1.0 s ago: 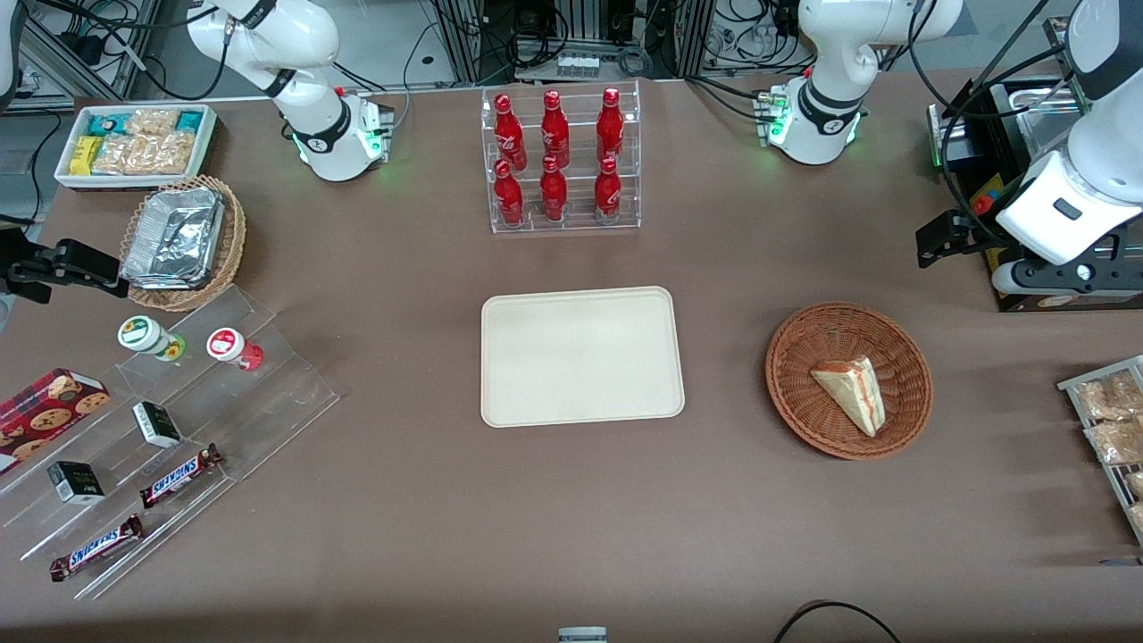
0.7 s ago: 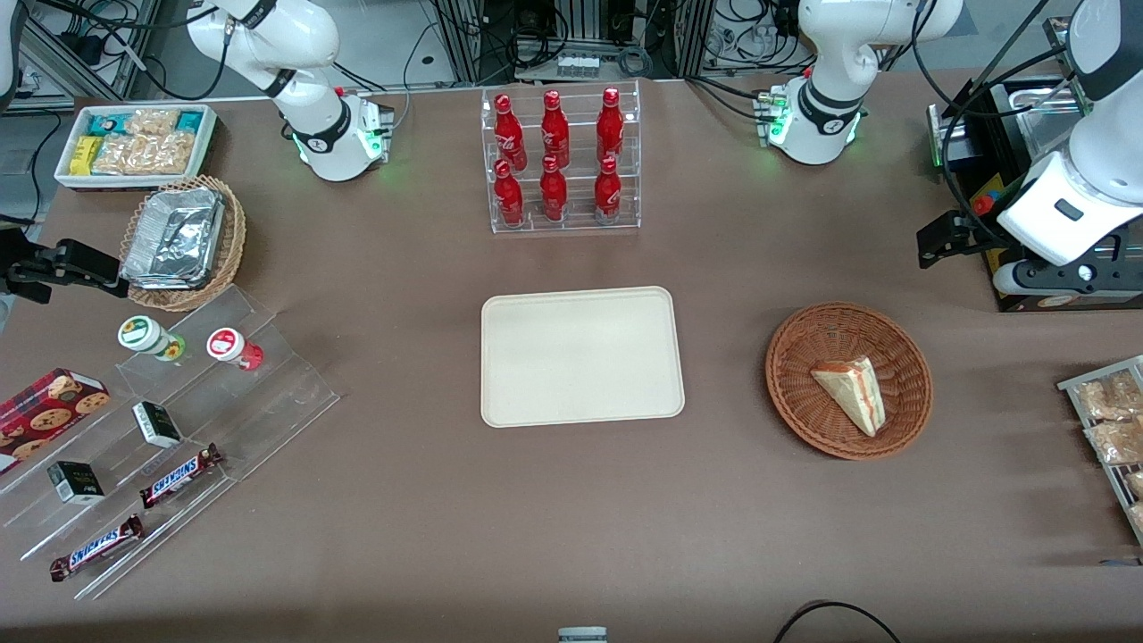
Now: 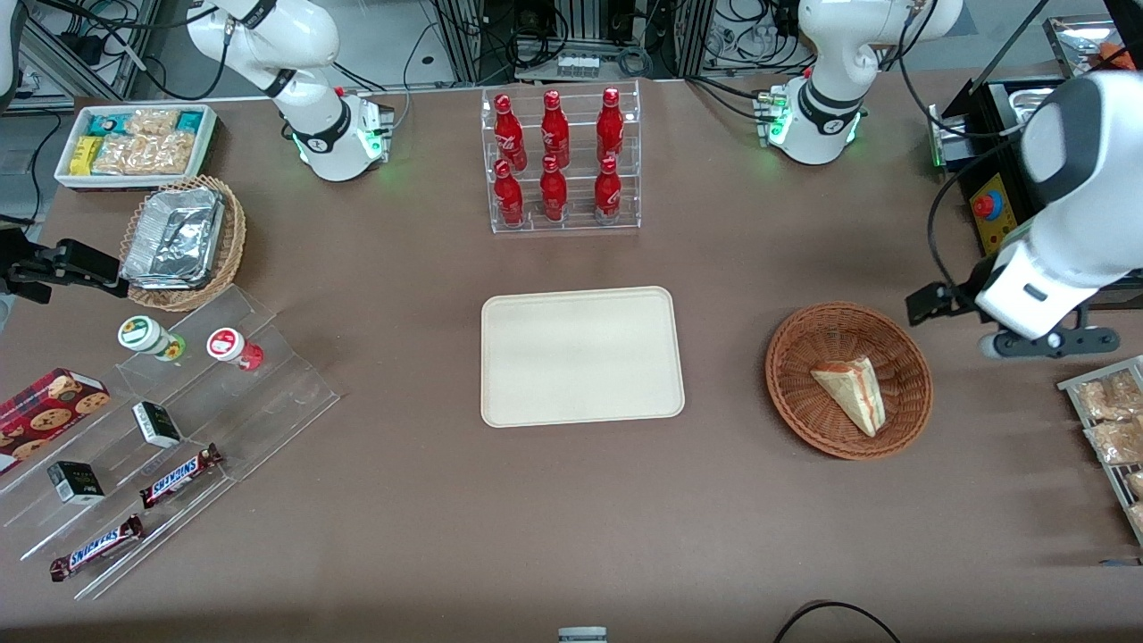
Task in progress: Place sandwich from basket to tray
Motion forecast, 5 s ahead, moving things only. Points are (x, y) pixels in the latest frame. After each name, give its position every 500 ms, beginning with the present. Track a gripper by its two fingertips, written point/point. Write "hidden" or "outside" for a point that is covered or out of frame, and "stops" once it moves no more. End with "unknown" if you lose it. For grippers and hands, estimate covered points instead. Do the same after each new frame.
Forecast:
triangular sandwich: (854, 391) (854, 391) (854, 391) (854, 391) (854, 391) (852, 389) (846, 382) (775, 374) (664, 370) (591, 364) (575, 357)
gripper: (915, 319)/(979, 315) (880, 358)/(930, 340) (855, 376)/(897, 354) (846, 383)/(887, 362) (836, 388)/(877, 367) (842, 387)/(863, 376) (854, 372)/(864, 368) (776, 348)/(787, 346) (646, 344)/(656, 343) (586, 341)/(595, 341) (570, 337)/(579, 337)

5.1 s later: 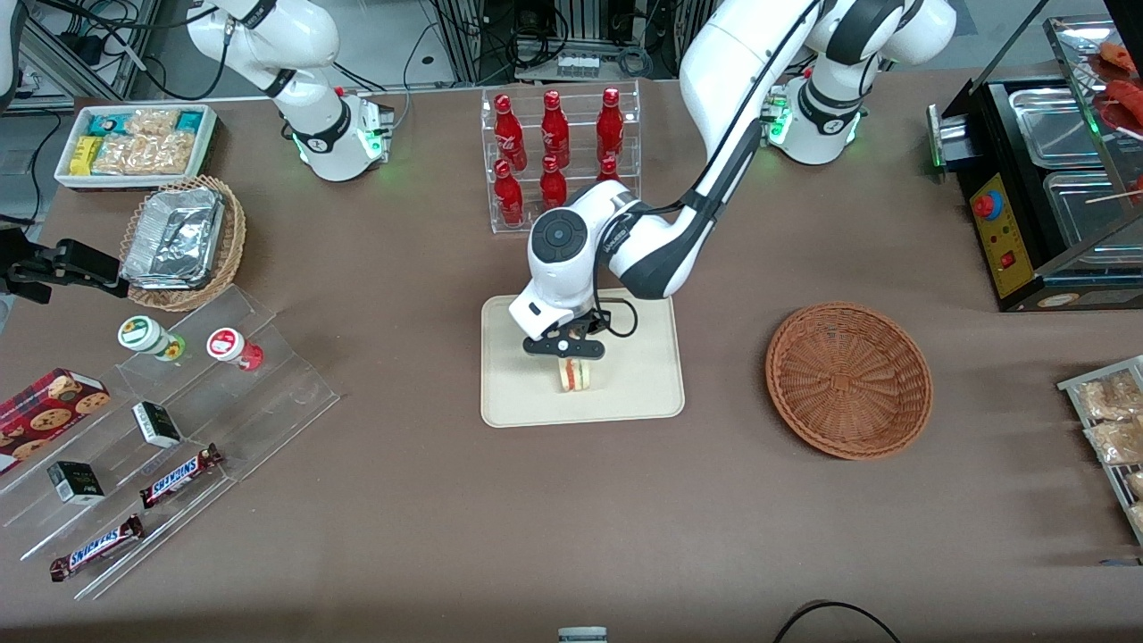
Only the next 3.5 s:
gripper: (570, 336)/(579, 336) (570, 333)/(581, 333) (557, 330)/(600, 332) (598, 330)/(653, 322) (724, 324)/(786, 305) (865, 297)/(933, 281) (941, 272)/(1011, 260) (955, 248)/(1025, 240)

